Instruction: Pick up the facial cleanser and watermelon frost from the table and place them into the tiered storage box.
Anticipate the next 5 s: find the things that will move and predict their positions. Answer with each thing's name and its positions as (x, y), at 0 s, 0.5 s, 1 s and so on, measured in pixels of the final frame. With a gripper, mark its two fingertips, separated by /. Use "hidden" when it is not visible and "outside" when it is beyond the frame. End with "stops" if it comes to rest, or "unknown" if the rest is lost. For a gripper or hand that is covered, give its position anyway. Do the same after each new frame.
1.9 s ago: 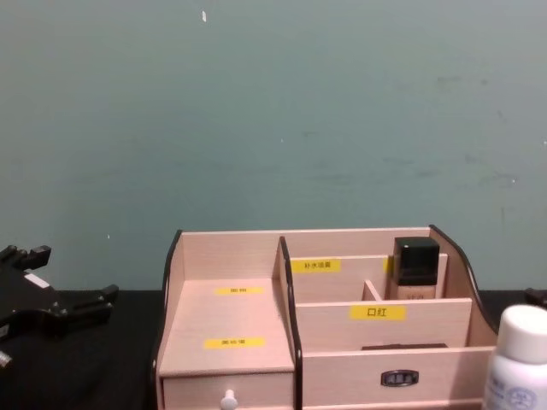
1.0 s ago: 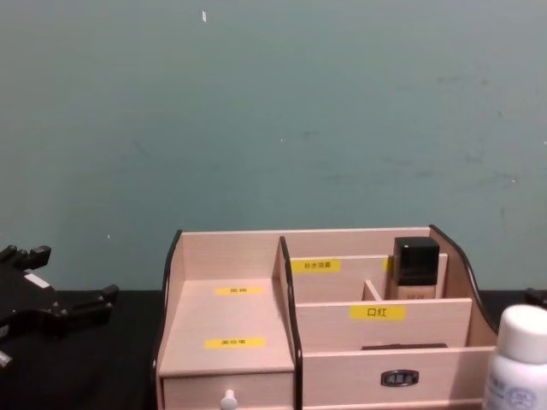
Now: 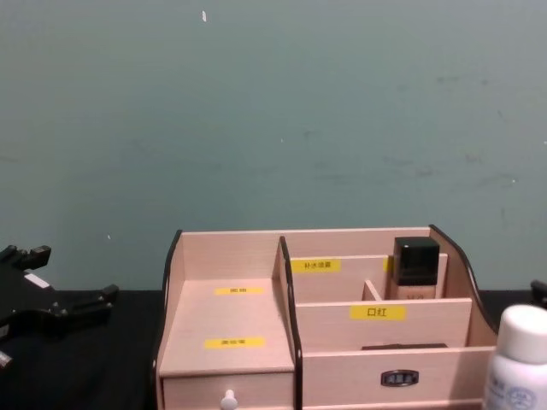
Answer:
robot's right gripper: (542, 290)/outside outside outside outside outside (545, 397)/outside (520, 388)/outside (498, 390)/outside (489, 388)/(545, 349) (493, 382)/(538, 351) (499, 377)/(533, 353)

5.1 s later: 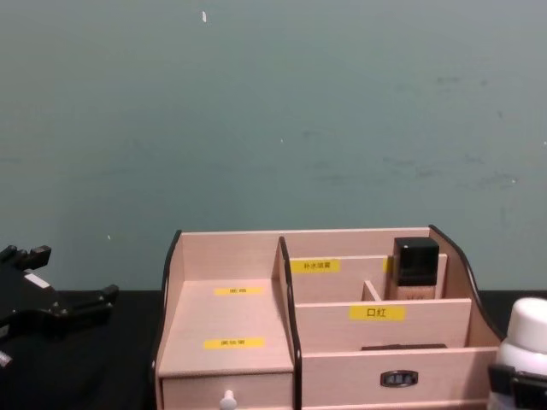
white spray bottle: (521, 397) (515, 392) (502, 344) (467, 281) (412, 228) (369, 195) (349, 200) (340, 213) (339, 235) (338, 256) (337, 274)
robot's right gripper: (499, 377)/(533, 353) (494, 371)/(529, 348) (483, 317)/(519, 291) (428, 246)/(465, 222) (369, 187)/(407, 168) (343, 173)/(380, 157) (322, 178)/(357, 163) (315, 184)/(350, 169) (315, 203)/(349, 188) (315, 240)/(349, 224) (314, 256)/(347, 239)

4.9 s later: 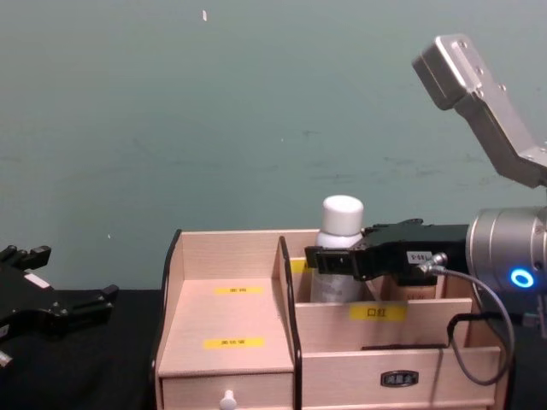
robot's right gripper: (314, 256)/(347, 239) (311, 257)/(352, 237) (317, 214)/(373, 186) (361, 257)/(421, 215) (411, 398)/(476, 341) outside/(481, 407) outside outside outside outside outside

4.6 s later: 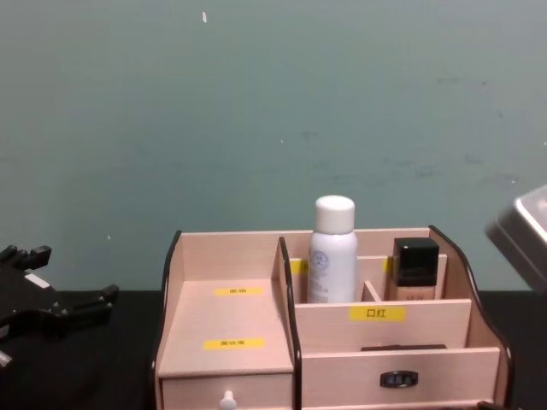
clear jar with blue lid: hidden hidden hidden hidden (390, 408) (323, 389) (261, 312) (250, 295) (243, 284) (240, 285) (236, 295)
robot's right gripper: outside outside outside outside outside (302, 393)/(353, 347) (238, 305)/(293, 270) (225, 284)/(277, 257) (220, 274)/(270, 249) (218, 276)/(267, 253) (214, 287)/(263, 263)

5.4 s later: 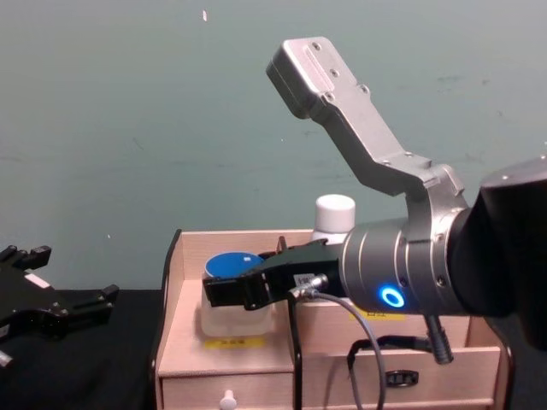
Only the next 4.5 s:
robot's right gripper: (215, 287)/(263, 264) (207, 270)/(276, 239) (225, 208)/(299, 169) (341, 149)/(419, 108) (457, 179)/(534, 144) (496, 244)/outside stops

